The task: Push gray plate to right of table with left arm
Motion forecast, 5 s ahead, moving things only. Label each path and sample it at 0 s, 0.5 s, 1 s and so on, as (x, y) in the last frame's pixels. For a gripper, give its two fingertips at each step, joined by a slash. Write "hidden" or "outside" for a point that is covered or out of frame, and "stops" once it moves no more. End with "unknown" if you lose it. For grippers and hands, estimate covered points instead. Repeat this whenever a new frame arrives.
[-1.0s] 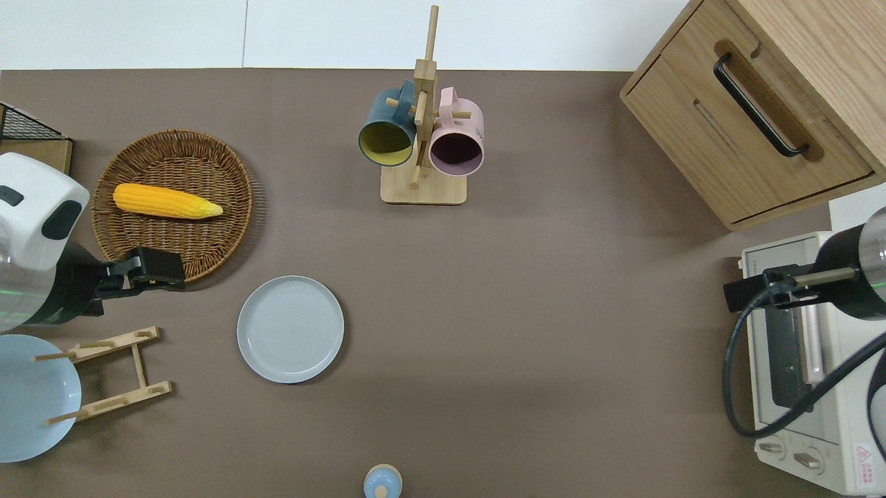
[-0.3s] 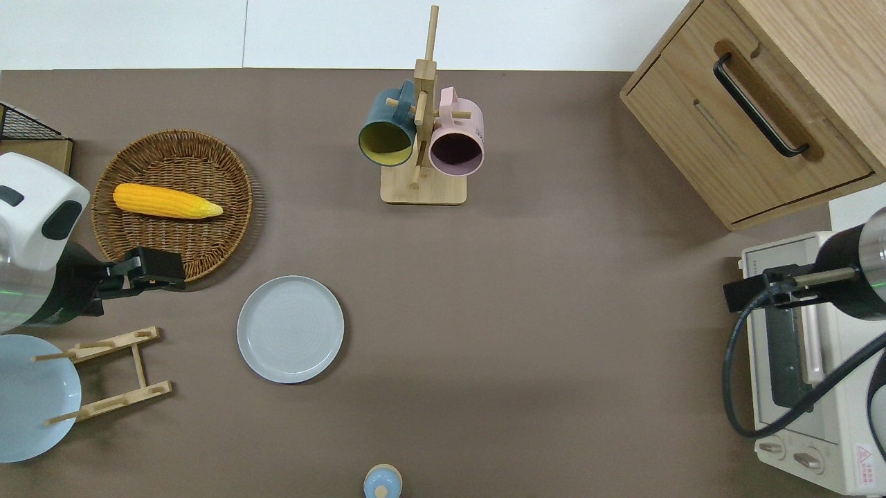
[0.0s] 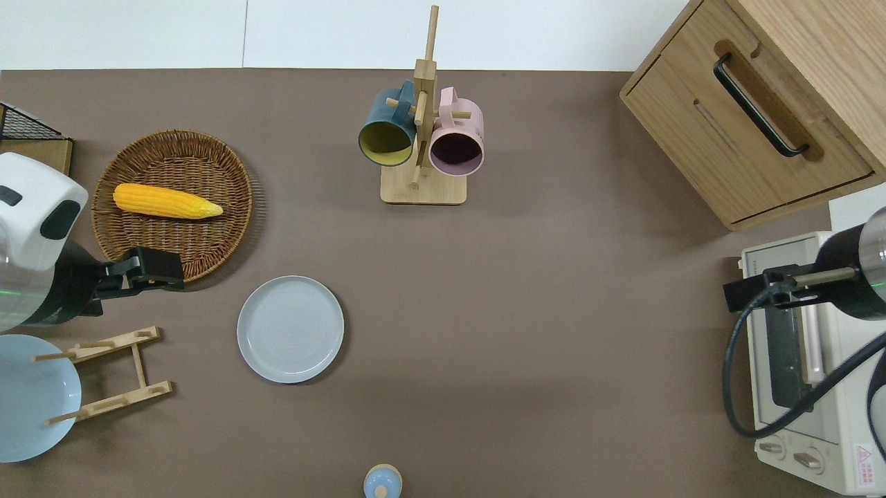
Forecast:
gray plate: (291, 329) (291, 329) (291, 329) (291, 329) (291, 329) (291, 329) (291, 329) (291, 329) (293, 329) (305, 327) (357, 331)
left gripper: (184, 284)/(181, 266) (184, 286)/(181, 268) (197, 304)/(195, 289) (219, 314)/(217, 302) (241, 324)/(239, 314) (255, 327)/(255, 315) (262, 328)/(262, 317) (259, 333)/(259, 318) (264, 329)/(264, 318) (274, 328)/(274, 317) (328, 334)/(327, 323)

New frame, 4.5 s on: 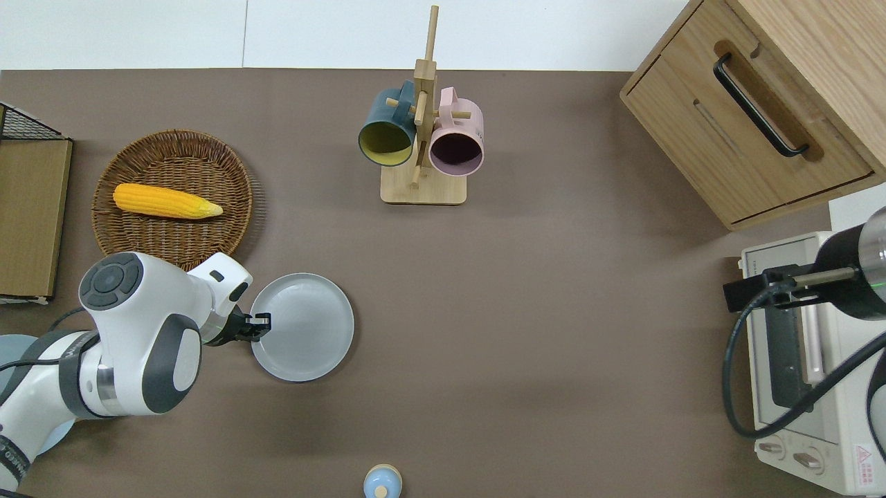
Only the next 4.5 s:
gray plate: (302, 326) (354, 330) (406, 334) (454, 338) (491, 340) (523, 339) (531, 338) stops
left gripper: (270, 328)/(270, 317) (325, 334)/(324, 323) (380, 340)/(378, 329) (431, 346)/(428, 334) (467, 348)/(466, 336) (500, 349)/(498, 336) (511, 347)/(508, 335) (461, 338)/(459, 326) (348, 321)/(347, 308) (236, 304)/(235, 290)

